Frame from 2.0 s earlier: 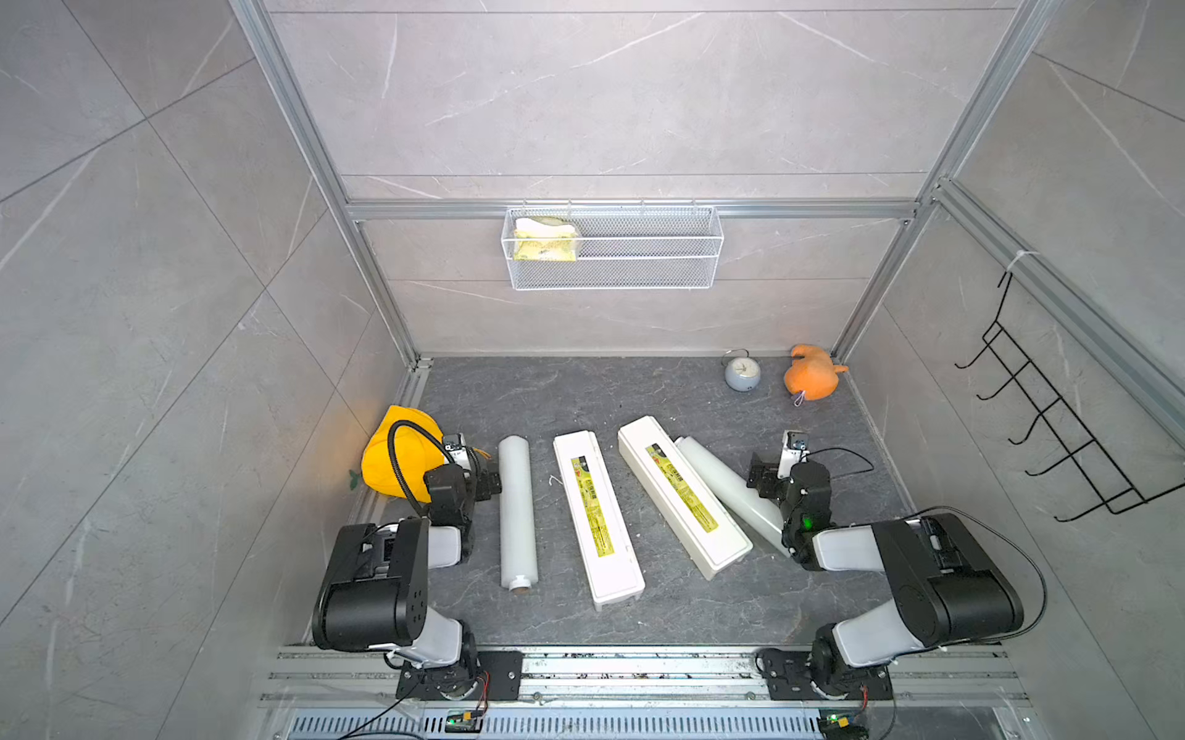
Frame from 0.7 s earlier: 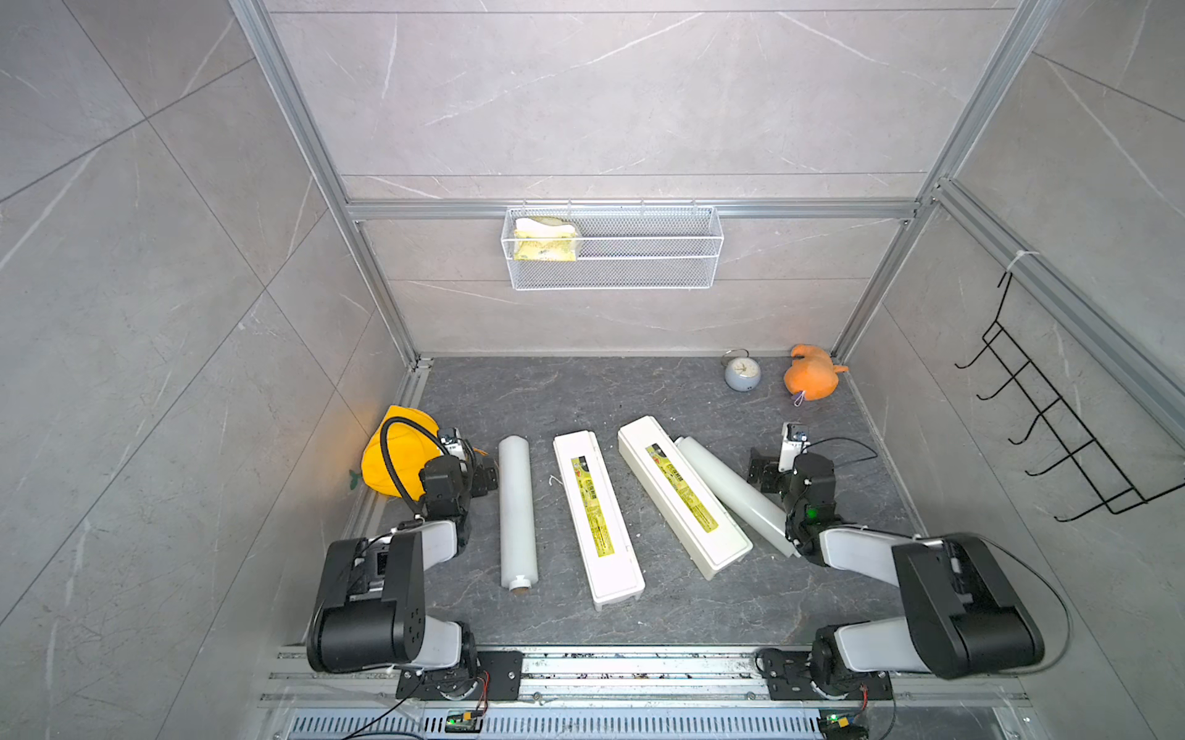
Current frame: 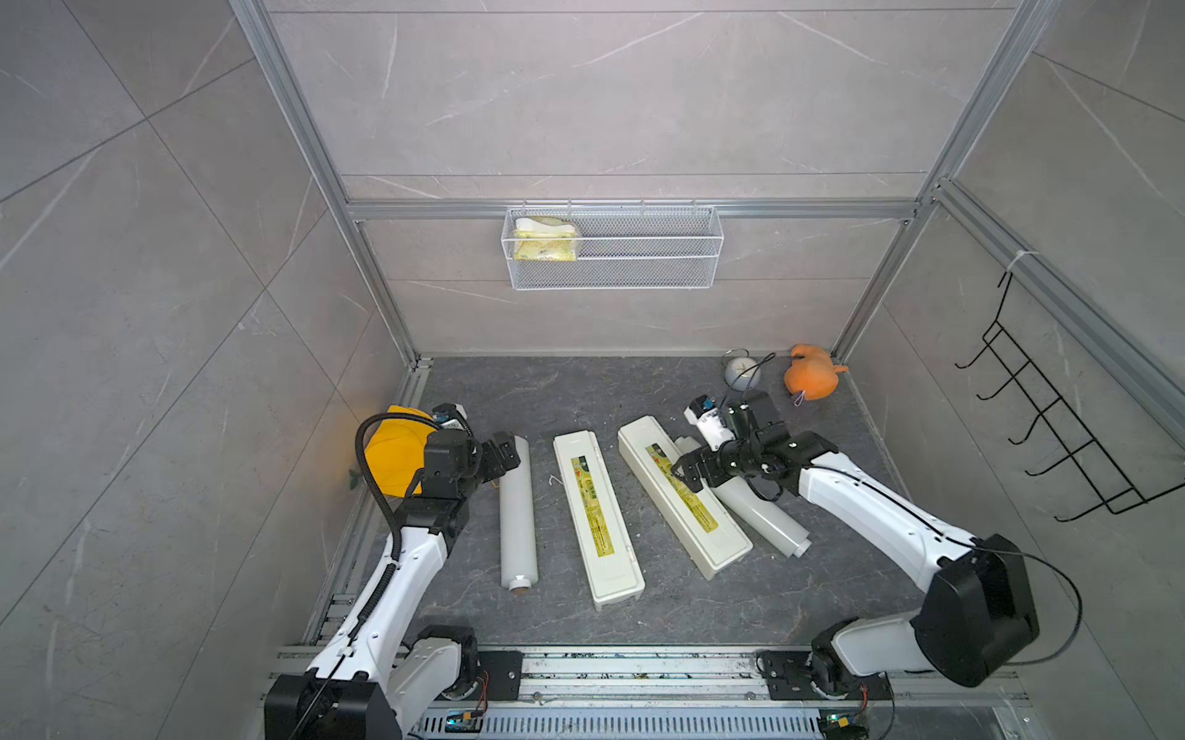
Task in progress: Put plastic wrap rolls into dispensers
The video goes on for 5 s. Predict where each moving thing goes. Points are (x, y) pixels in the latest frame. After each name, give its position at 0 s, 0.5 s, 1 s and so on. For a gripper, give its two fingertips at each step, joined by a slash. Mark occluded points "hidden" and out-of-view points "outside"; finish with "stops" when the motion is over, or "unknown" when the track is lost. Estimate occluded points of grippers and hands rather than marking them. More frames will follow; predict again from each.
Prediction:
white dispenser lid with yellow label: (685, 492) (685, 492) (682, 491) (677, 482) (683, 474) (690, 466) (703, 447) (695, 438) stops
white dispenser base tray: (681, 499) (681, 499) (679, 498) (674, 489) (676, 481) (679, 473) (680, 454) (672, 443) (666, 441) stops
robot's left gripper: (467, 453)/(510, 435) (502, 472)/(544, 456) (510, 476)/(551, 460) (511, 476)/(551, 461) (512, 476)/(553, 460) (528, 462)/(567, 451) (588, 401)/(613, 401) (628, 357)/(640, 364) (636, 351)/(648, 354) (652, 360)/(659, 364) (649, 362)/(654, 361)
robot's right gripper: (673, 471)/(709, 452) (667, 498)/(701, 473) (652, 486)/(685, 461) (645, 480)/(677, 456) (645, 484)/(674, 461) (646, 482)/(675, 464) (668, 433)/(687, 429) (666, 424)/(671, 423) (661, 422)/(667, 421) stops

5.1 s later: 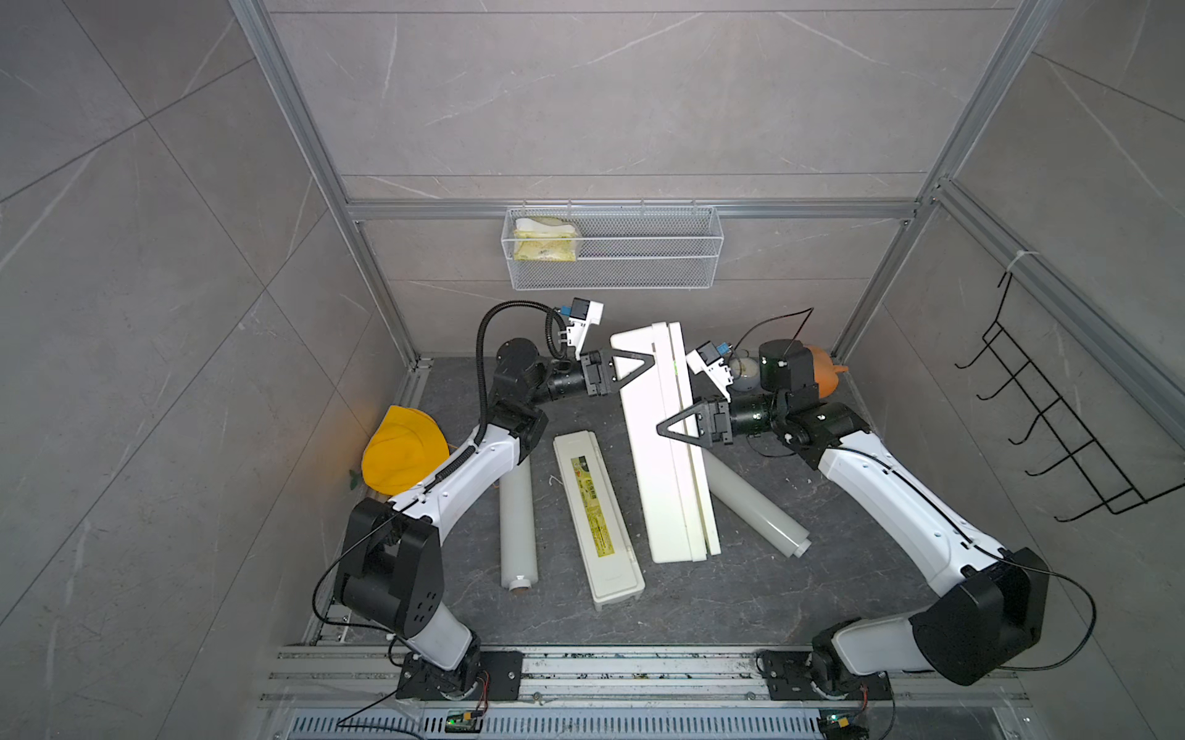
white dispenser lid with yellow label: (687, 440) (691, 429) (697, 426) (703, 420) (714, 420) (746, 424) (777, 447) (781, 461) stops
white dispenser base tray: (659, 444) (655, 437) (649, 432) (639, 425) (636, 428) (634, 433) (637, 431) (640, 427) (649, 427) (668, 429) (678, 437)
robot's left gripper: (648, 361)/(654, 361) (638, 354)/(643, 352) (632, 362)/(636, 357) (628, 366)/(630, 365) (607, 358)/(613, 358) (604, 366)/(611, 362) (609, 368)/(615, 360) (611, 364)/(616, 355) (622, 364)/(629, 352) (640, 370)/(649, 359) (652, 370)/(659, 361)
robot's right gripper: (657, 429)/(659, 423) (654, 414)/(655, 411) (660, 409)/(658, 410) (671, 404)/(673, 404) (681, 391)/(693, 393) (721, 411)/(754, 398) (750, 441)/(778, 422) (746, 447)/(781, 426) (742, 393)/(779, 386) (679, 423)/(689, 414) (656, 440)/(657, 437)

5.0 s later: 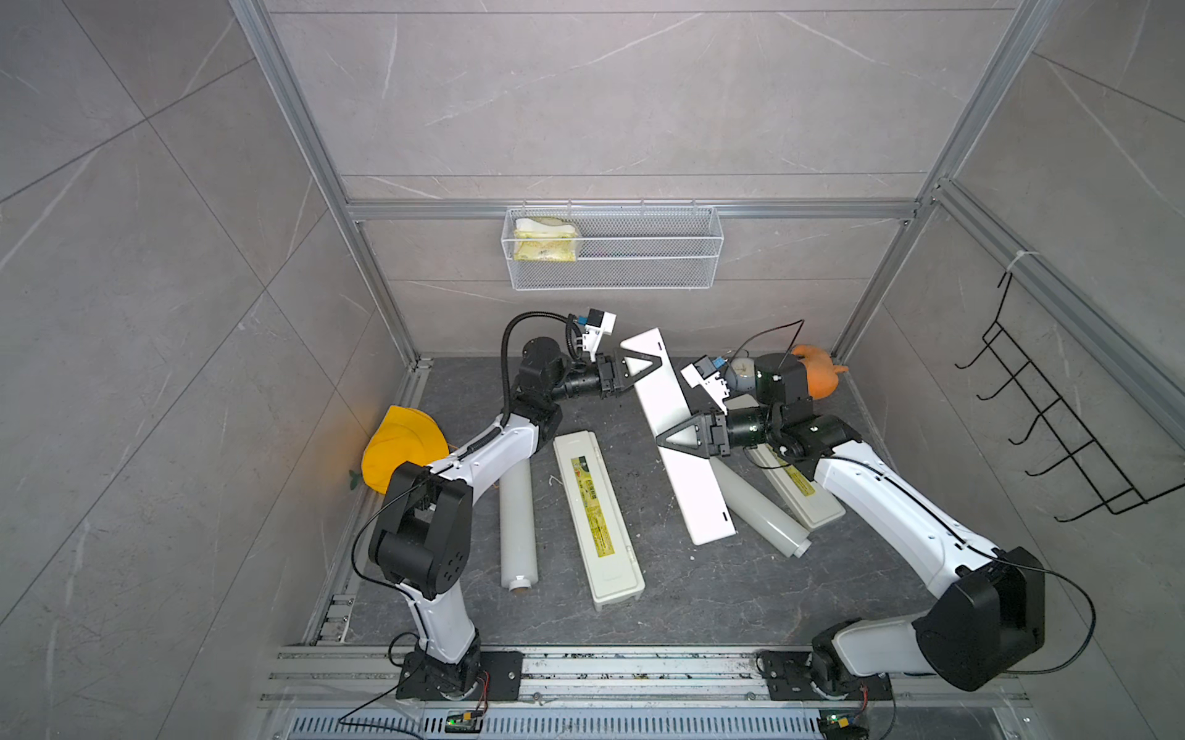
white dispenser base tray: (678, 437) (672, 435) (698, 437) (676, 473) (665, 486) stops
plastic wrap roll: (741, 496) (741, 496) (741, 496) (742, 497) (749, 491) (759, 479) (767, 472) (763, 475) (752, 484) (739, 495) (731, 499)
robot's left gripper: (652, 370)/(659, 361) (653, 364)/(656, 355) (591, 342)/(605, 326) (550, 411)/(577, 393) (545, 424)/(574, 407) (544, 432)/(574, 414) (546, 436)/(576, 418) stops
robot's right gripper: (656, 440)/(657, 437) (658, 435)/(658, 434) (675, 432)/(676, 432) (649, 473)/(650, 473) (642, 477)/(644, 477) (632, 476)/(666, 472) (718, 446)/(759, 436) (736, 469)/(773, 459) (724, 497)/(761, 484) (716, 499)/(748, 492) (706, 497)/(743, 500)

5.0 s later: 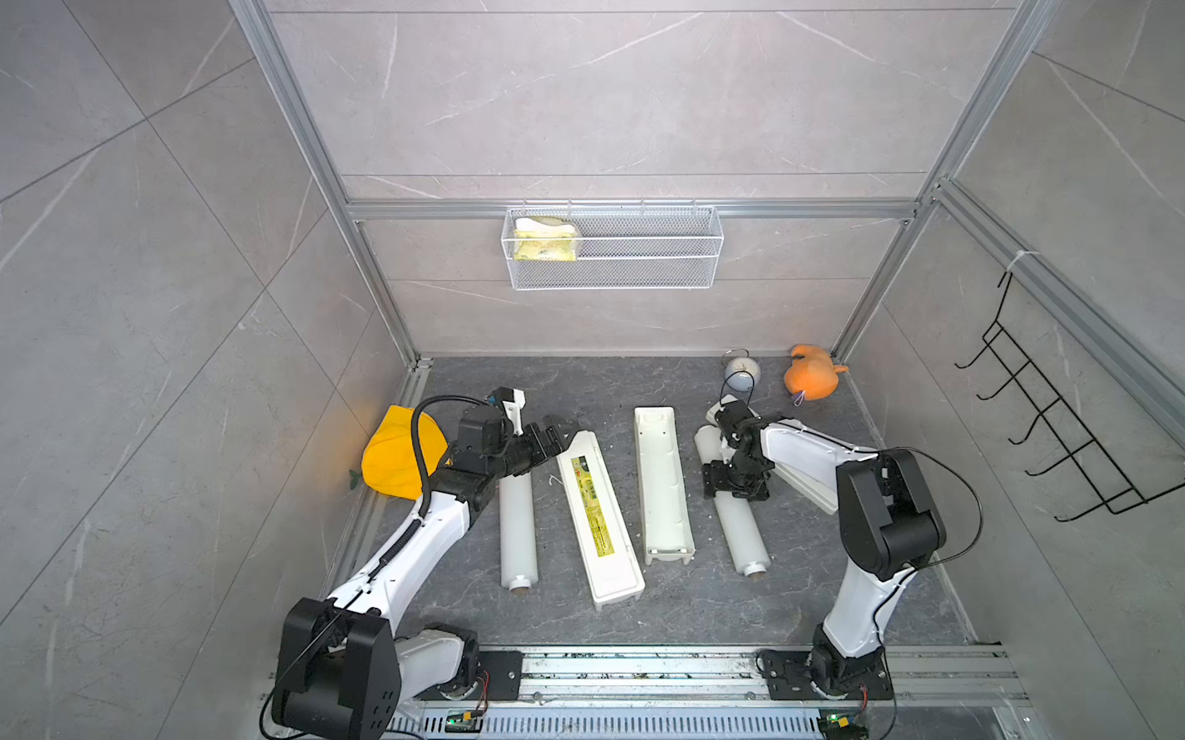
white dispenser lid with yellow label: (781, 453) (781, 453) (781, 453) (781, 453) (781, 453) (781, 453) (781, 453) (781, 453) (781, 453) (774, 459) (765, 474)
plastic wrap roll: (731, 499) (728, 499) (721, 482) (696, 458) (666, 467) (664, 480) stops
robot's left gripper: (548, 443)/(577, 425) (549, 443)/(578, 425) (547, 443)/(576, 425) (542, 441)/(570, 423) (539, 449)/(567, 430) (535, 450)/(563, 430) (535, 449)/(562, 430) (546, 449)/(575, 430) (572, 431)/(603, 413) (578, 425)/(608, 406) (574, 439)/(604, 420)
robot's right gripper: (706, 497)/(743, 500) (710, 499)/(746, 493) (709, 491)/(740, 489) (670, 435)/(700, 438) (647, 458)/(677, 459) (645, 473)/(675, 473) (641, 472)/(678, 471) (695, 439)/(737, 428) (751, 436)/(787, 419) (750, 452)/(782, 437) (728, 471)/(769, 467)

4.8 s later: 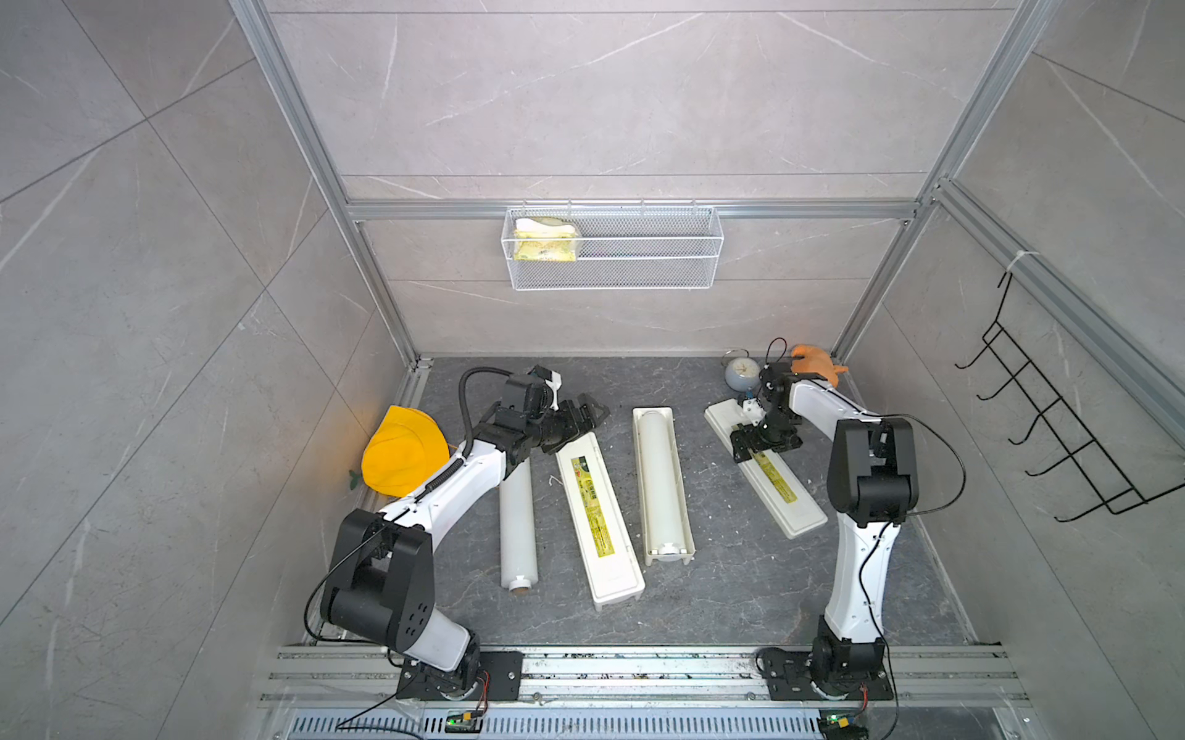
white dispenser lid with yellow label: (767, 468) (762, 483) (757, 498) (754, 511) (754, 511) (750, 510) (743, 508) (731, 479) (670, 457) (663, 472) (664, 473)
robot's left gripper: (577, 430)/(608, 411) (571, 445)/(601, 426) (571, 444)/(601, 426) (571, 445)/(602, 427) (574, 446)/(605, 428) (576, 444)/(606, 426) (578, 445)/(608, 427) (578, 445)/(608, 427) (576, 438)/(606, 423) (570, 450)/(600, 436) (565, 455)/(596, 440)
robot's right gripper: (737, 462)/(774, 453) (725, 494)/(769, 491) (725, 499)/(769, 496) (728, 502)/(772, 500) (732, 519)/(780, 520) (724, 526)/(771, 527) (722, 528)/(766, 528) (712, 493)/(752, 496) (652, 473)/(693, 473) (643, 484)/(685, 485) (640, 486)/(683, 481)

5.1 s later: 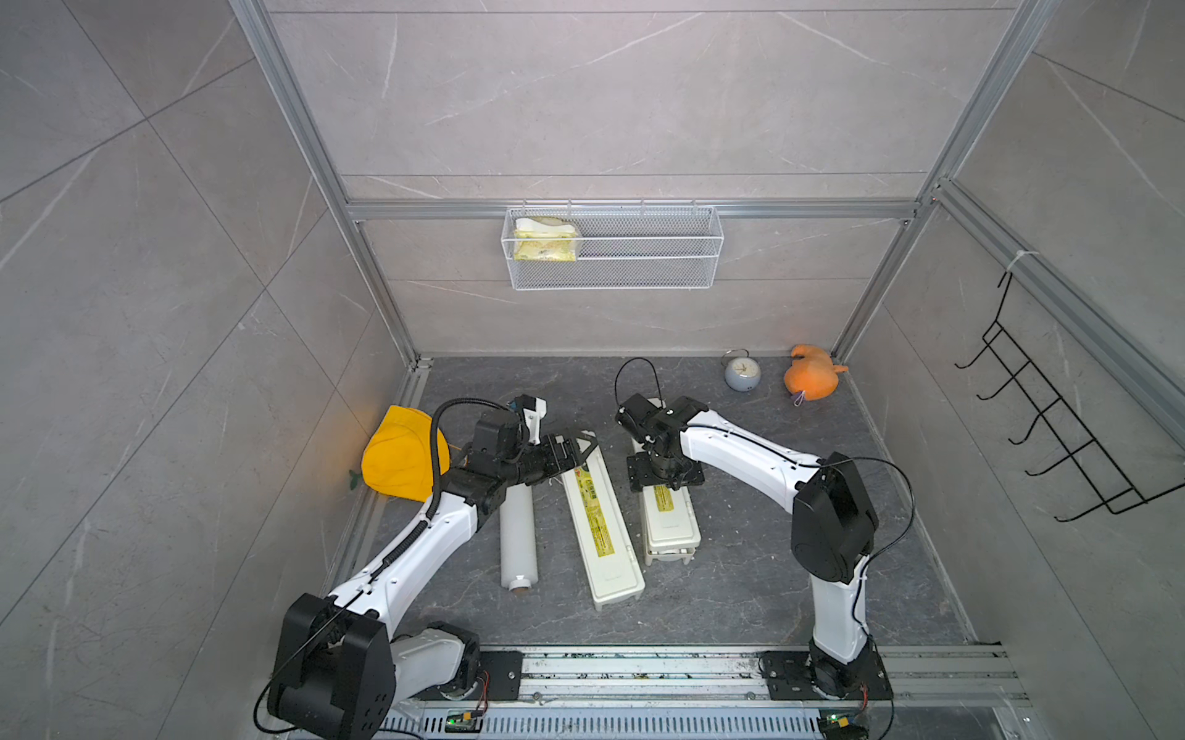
robot's left gripper: (565, 456)/(595, 441) (564, 456)/(595, 441) (568, 458)/(597, 442) (605, 439)/(626, 426) (632, 451)/(649, 440) (638, 453)/(652, 444) (641, 454)/(655, 444) (644, 452)/(657, 442) (645, 451)/(659, 442) (646, 451)/(660, 442) (652, 460)/(667, 450)
robot's right gripper: (642, 486)/(686, 480) (639, 491)/(685, 487) (638, 496)/(685, 492) (638, 498)/(684, 496) (638, 498)/(682, 497) (640, 500)/(684, 499) (650, 507)/(694, 505) (669, 510)/(715, 499) (667, 506)/(713, 492) (690, 507)/(732, 505) (685, 512)/(715, 520)

